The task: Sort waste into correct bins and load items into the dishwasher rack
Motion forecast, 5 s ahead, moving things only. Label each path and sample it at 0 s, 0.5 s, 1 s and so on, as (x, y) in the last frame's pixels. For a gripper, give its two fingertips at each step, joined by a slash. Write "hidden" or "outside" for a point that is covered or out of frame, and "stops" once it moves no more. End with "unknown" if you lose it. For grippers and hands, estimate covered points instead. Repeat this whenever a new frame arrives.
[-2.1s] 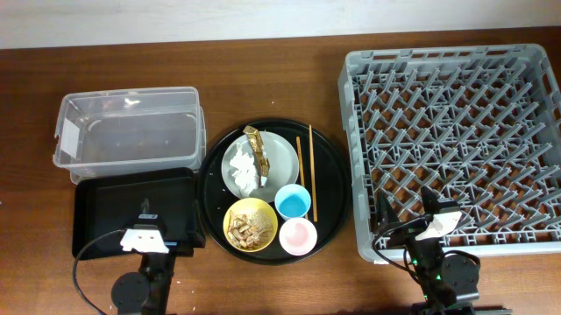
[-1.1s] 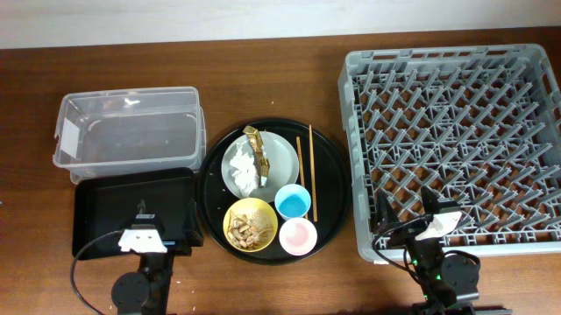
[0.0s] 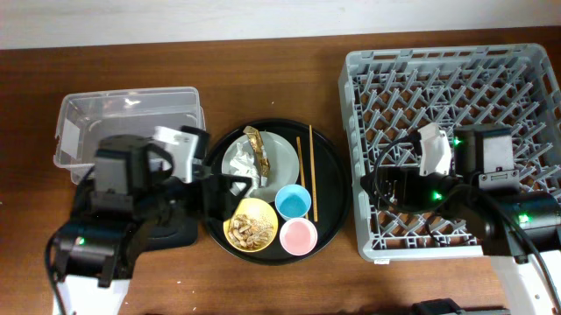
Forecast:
pink cup: (298, 236) (298, 236) (298, 237) (298, 244) (300, 194) (308, 167) (340, 162) (373, 154) (388, 178) (402, 200) (402, 200)
blue cup: (293, 202) (293, 202) (293, 202) (293, 202) (291, 204) (291, 205) (291, 205) (291, 205) (291, 205) (290, 203) (279, 171)
robot's left gripper: (209, 171)/(248, 181) (274, 193)/(294, 200) (267, 224)/(284, 229) (278, 243)/(278, 243) (273, 166)/(273, 166) (282, 168)/(282, 168) (296, 176)/(296, 176) (273, 172)/(293, 182) (267, 172)/(291, 182) (265, 183)/(296, 199) (271, 208)/(271, 208)
robot's right gripper: (362, 181)/(403, 180) (366, 183)/(405, 180) (366, 185)/(406, 181) (366, 185)/(406, 181) (321, 189)/(335, 155) (348, 165)/(351, 126) (318, 183)/(314, 162) (410, 155)/(423, 163) (408, 183)/(433, 190) (410, 171)/(448, 184) (406, 175)/(443, 187)

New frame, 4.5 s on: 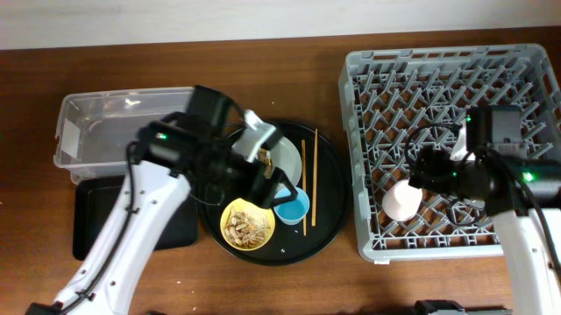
blue cup: (291, 205) (280, 173) (272, 148) (278, 147) (295, 143) (391, 143) (473, 198) stops
yellow bowl: (247, 223) (245, 224) (244, 224) (244, 224) (244, 224) (244, 224) (244, 224) (244, 224) (242, 224) (206, 205) (169, 187)
food scraps: (246, 229) (244, 229) (243, 228) (243, 228) (243, 228) (243, 228) (243, 228) (243, 228) (243, 228) (203, 211) (161, 199)
robot's left gripper: (264, 181)/(295, 196) (273, 208)/(273, 208) (265, 155)/(265, 155) (274, 160)/(274, 160) (274, 153)/(274, 153) (260, 166)/(276, 165) (259, 165)/(276, 166) (254, 218)/(277, 220) (265, 227)/(273, 228) (261, 197)/(261, 197) (174, 181)/(174, 181)
robot's right gripper: (411, 170)/(449, 184) (406, 175)/(443, 187) (311, 178)/(323, 148) (308, 163)/(316, 134) (291, 169)/(293, 148) (465, 177)/(486, 192) (461, 178)/(501, 208) (438, 157)/(475, 172) stops

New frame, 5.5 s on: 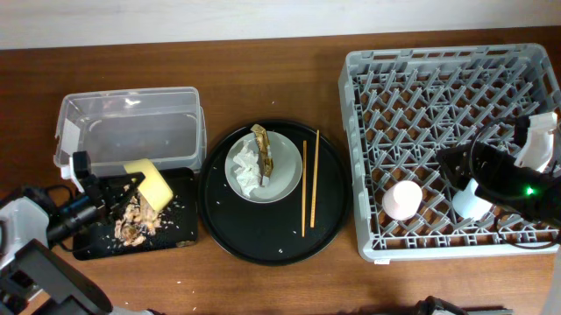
yellow bowl: (150, 184) (160, 186) (230, 207) (252, 224) (246, 227) stops
crumpled white napkin: (246, 168) (246, 168) (246, 168) (246, 168) hidden hidden hidden (242, 158) (192, 140) (163, 136) (163, 136)
gold wrapper: (264, 153) (264, 153) (264, 153) (264, 153) (264, 153) (269, 155) (278, 158) (296, 168) (309, 177) hidden hidden
robot's left gripper: (146, 177)/(146, 177) (154, 180)/(154, 180) (227, 202)/(227, 202) (276, 218)/(276, 218) (253, 229)/(274, 235) (237, 160)/(269, 166) (245, 158)/(266, 162) (249, 169)/(249, 169) (142, 115)/(171, 108) (295, 148)/(310, 167) (312, 176)/(315, 182)

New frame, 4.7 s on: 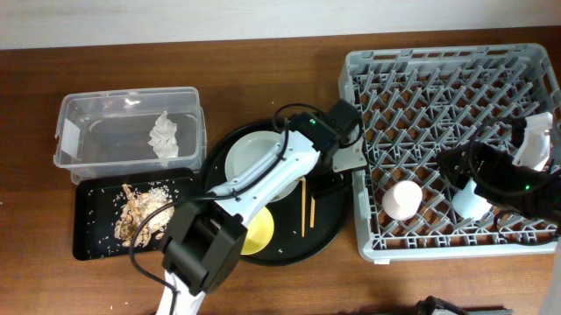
gold wrapper: hidden hidden (215, 136) (176, 129) stops
robot's left gripper: (317, 168)/(328, 194) (313, 173)/(313, 173) (198, 118)/(198, 118) (143, 118)/(186, 111) (72, 153)/(147, 154) (38, 158)/(123, 159) (129, 177)/(186, 182) (156, 196)/(204, 202) stops
robot's right gripper: (437, 157)/(473, 175) (436, 157)/(473, 175) (436, 157)/(473, 176) (436, 158)/(473, 176) (436, 158)/(473, 177) (436, 158)/(473, 177) (436, 158)/(473, 177) (436, 159)/(473, 178) (437, 157)/(474, 175) (339, 201)/(382, 193) (299, 199)/(319, 197)

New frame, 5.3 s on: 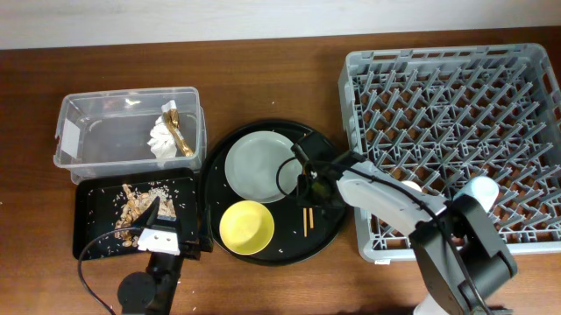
yellow bowl: (246, 227) (239, 217) (234, 211) (234, 211) (234, 211) (237, 216) (237, 216) (237, 216) (292, 188) (431, 116) (466, 103)
wooden chopstick: (309, 181) (322, 167) (354, 151) (375, 148) (371, 162) stops
wooden chopstick: (304, 188) (304, 192) (304, 194) (304, 194) (304, 194) (314, 192) (354, 158) (372, 160) stops
grey plate: (263, 167) (269, 163) (273, 161) (273, 161) (273, 161) (268, 163) stops
robot's right gripper: (306, 197)/(319, 198) (318, 204)/(318, 204) (384, 138)/(385, 138) (339, 166)/(368, 161) (285, 204)/(314, 207) (312, 214)/(312, 214) (383, 151)/(384, 151) (328, 149)/(350, 141) (265, 212)/(266, 211) (415, 111)/(416, 111) (482, 111)/(482, 111)

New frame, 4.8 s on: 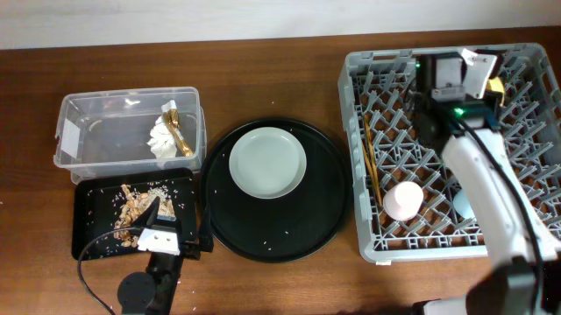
yellow bowl: (485, 91) (437, 122) (408, 140) stops
grey plate: (268, 163) (268, 163) (265, 173) (320, 139) (445, 60) (445, 97) (446, 102) stops
robot's right gripper: (496, 102)/(497, 102) (424, 118)/(437, 113) (292, 173)/(317, 170) (322, 142)/(322, 142) (507, 78)/(507, 78) (418, 94)/(463, 93) (403, 175)/(463, 169) (432, 198)/(482, 207) (406, 187)/(449, 194) stops

